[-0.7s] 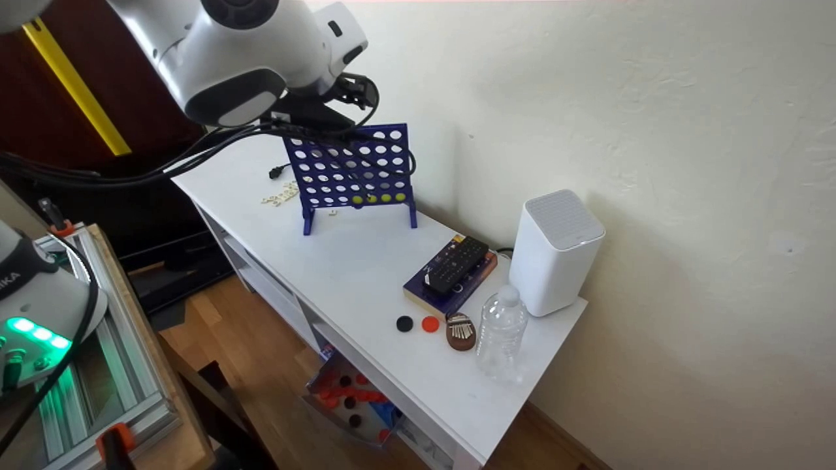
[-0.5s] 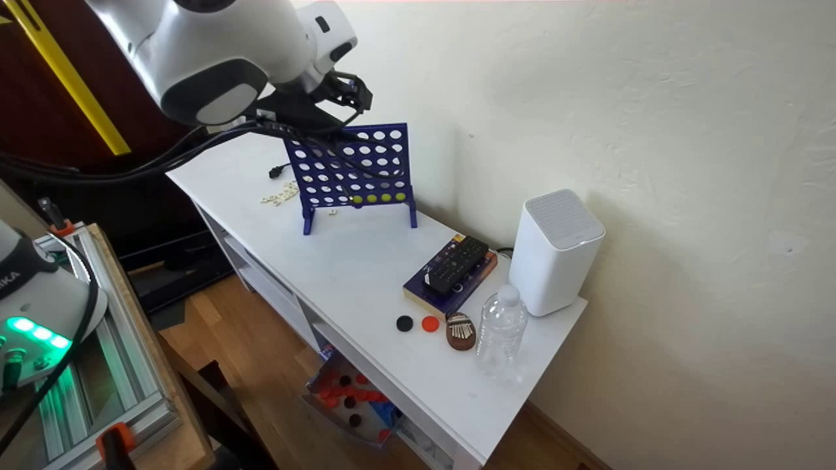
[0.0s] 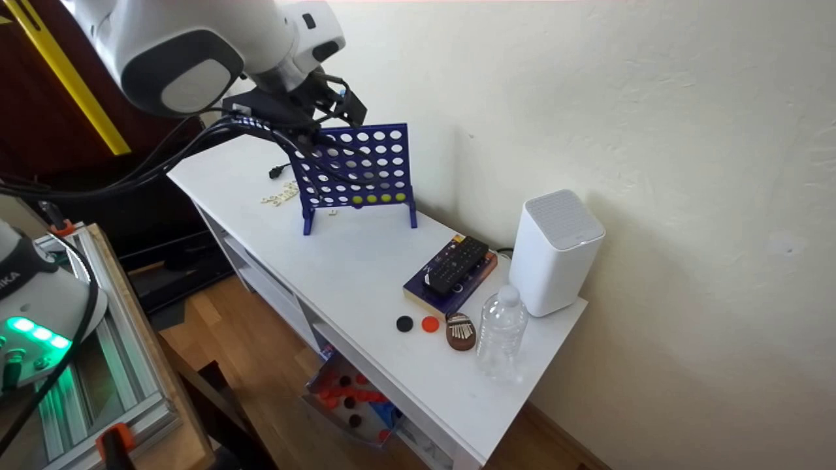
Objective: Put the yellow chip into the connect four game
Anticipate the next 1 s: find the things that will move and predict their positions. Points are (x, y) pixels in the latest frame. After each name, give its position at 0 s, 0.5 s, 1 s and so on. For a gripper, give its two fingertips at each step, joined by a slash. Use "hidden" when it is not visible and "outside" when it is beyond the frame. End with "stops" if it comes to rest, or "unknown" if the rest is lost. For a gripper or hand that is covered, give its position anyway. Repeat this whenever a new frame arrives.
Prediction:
gripper: (357, 127)/(315, 116) (342, 147)/(299, 131) (333, 149)/(291, 133)

